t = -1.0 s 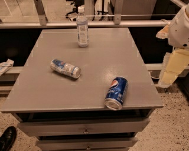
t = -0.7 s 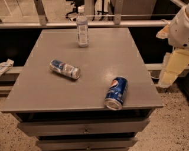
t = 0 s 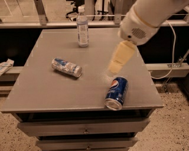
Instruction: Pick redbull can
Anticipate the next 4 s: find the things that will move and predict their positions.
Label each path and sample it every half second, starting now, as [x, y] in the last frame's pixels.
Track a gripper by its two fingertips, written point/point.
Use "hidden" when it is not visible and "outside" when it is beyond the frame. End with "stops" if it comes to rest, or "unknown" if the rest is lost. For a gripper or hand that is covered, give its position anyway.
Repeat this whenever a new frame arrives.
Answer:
silver and blue Red Bull can: [67, 68] [67, 68] [67, 67] [67, 67] [67, 68] [67, 68] [67, 65] [68, 58] [70, 52]
robot gripper: [110, 74]/[120, 33] [66, 70]/[83, 32] [48, 72]/[67, 37] [43, 78]/[62, 45] [43, 83]/[62, 51] [50, 78]/[62, 57] [54, 71]/[63, 55] [56, 62]/[64, 50] [59, 53]/[65, 45]

